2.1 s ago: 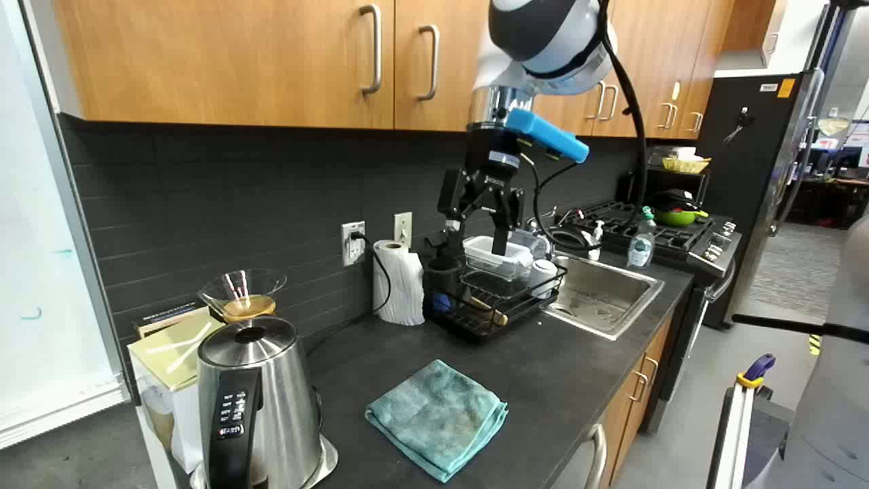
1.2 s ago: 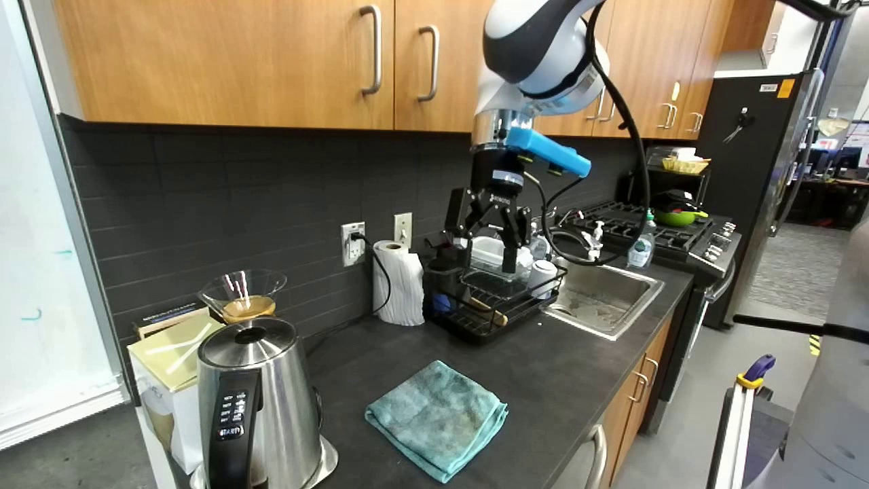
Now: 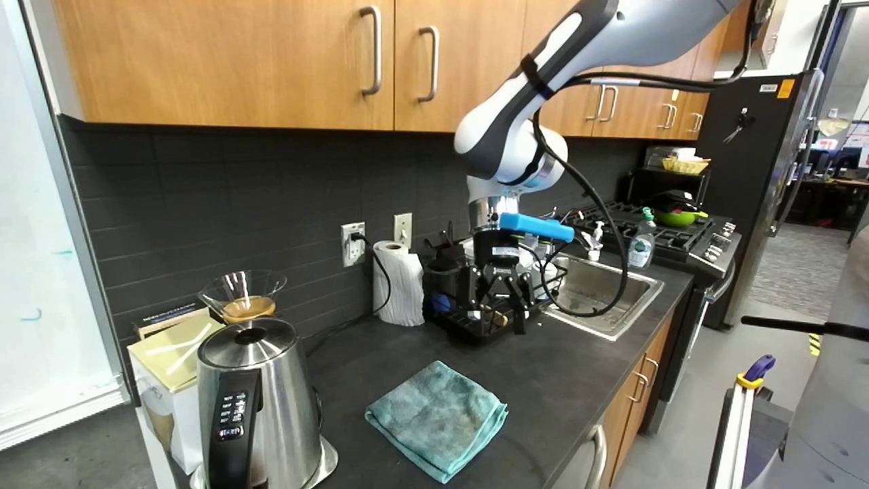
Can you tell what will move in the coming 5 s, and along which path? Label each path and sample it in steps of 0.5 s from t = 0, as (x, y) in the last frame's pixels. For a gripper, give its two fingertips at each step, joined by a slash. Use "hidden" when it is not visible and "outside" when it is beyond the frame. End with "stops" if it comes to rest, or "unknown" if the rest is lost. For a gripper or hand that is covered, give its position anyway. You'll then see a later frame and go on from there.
gripper: (519, 334)/(482, 336) (502, 334)/(471, 339) (501, 343)/(470, 350) (508, 353)/(477, 362) (506, 356)/(475, 364) (517, 375)/(484, 384) (511, 383)/(477, 394) (500, 402)/(463, 410) stops

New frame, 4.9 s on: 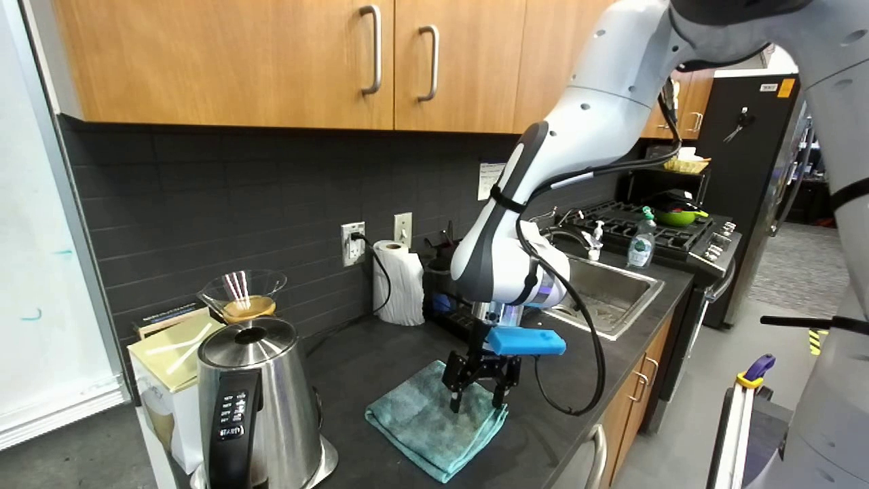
gripper: (495, 407)/(456, 410) (501, 405)/(462, 408) (503, 405)/(465, 406) (504, 409)/(465, 410) (502, 411)/(464, 412) (502, 411)/(464, 412) (501, 411)/(473, 412) (491, 412)/(487, 413) (488, 415)/(485, 415) (488, 416)/(484, 416) (495, 415)/(471, 417)

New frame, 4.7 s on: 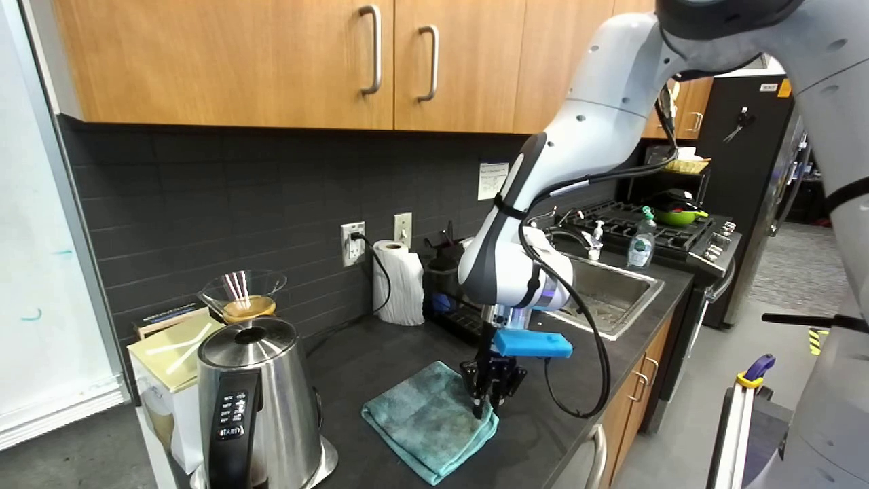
gripper: (491, 416)/(478, 416) (499, 414)/(468, 415) (504, 410)/(466, 412) (504, 410)/(465, 412) (495, 407)/(457, 412) (492, 406)/(455, 411) (491, 406)/(455, 411) (481, 412)/(465, 414) (475, 413)/(473, 414) (476, 417)/(474, 417) (497, 414)/(495, 414)

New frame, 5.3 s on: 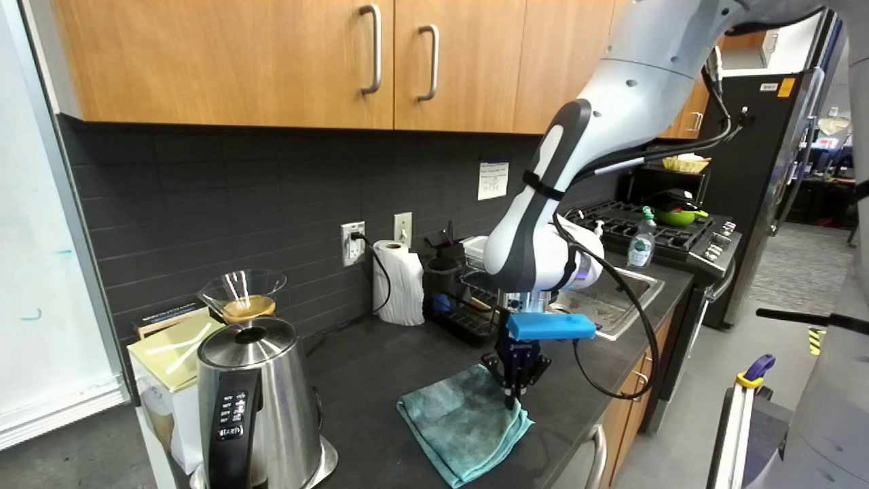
teal cloth: (464, 422) (480, 424) (481, 424) (482, 426) stops
gripper: (513, 406)/(511, 407) (525, 398)/(522, 398) (525, 398)/(523, 399) (528, 399)/(519, 400) (537, 396)/(505, 397) (544, 397)/(501, 398) (552, 420)/(507, 417) (555, 423)/(510, 420) (558, 425)/(518, 428) stops

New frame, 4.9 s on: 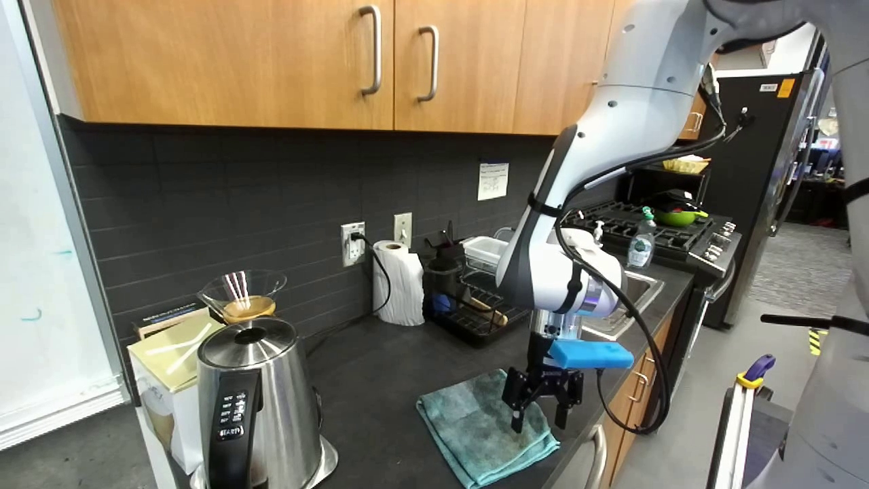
gripper: (558, 426)/(519, 430) (558, 428)/(519, 432) (555, 429)/(516, 433) (546, 433)/(519, 436) (537, 436)/(528, 437) (542, 434)/(523, 437) (535, 428)/(500, 434) (533, 425)/(494, 431) (528, 414)/(491, 423) (499, 385)/(463, 400) (507, 391)/(471, 405)

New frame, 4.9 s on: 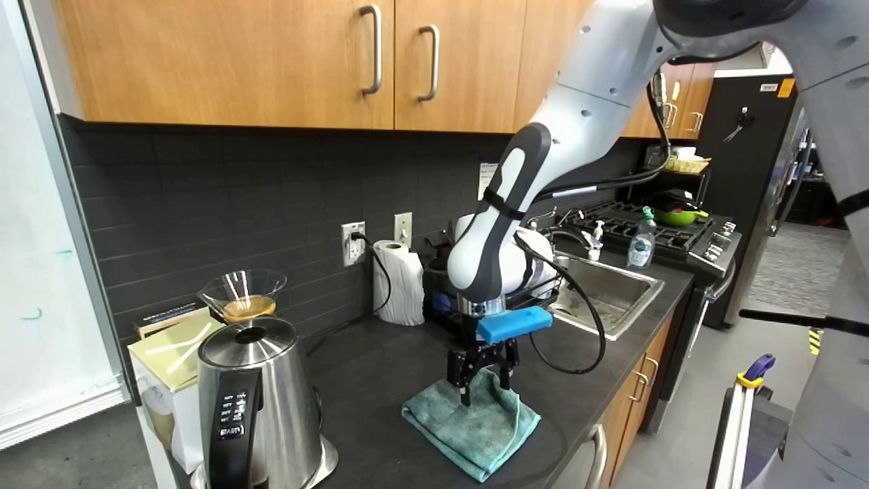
teal cloth: (472, 420) (472, 420) (472, 420) (471, 420) (472, 420) (485, 420) (498, 417) (506, 413) (506, 405) (485, 361) (467, 333)
gripper: (503, 389)/(468, 403) (515, 395)/(479, 408) (515, 395)/(479, 408) (507, 405)/(490, 411) (498, 407)/(497, 408) (504, 396)/(502, 397) (521, 366)/(520, 366) (530, 353)/(528, 354) (515, 332)/(514, 333) (486, 280)/(484, 280) (480, 257)/(479, 257)

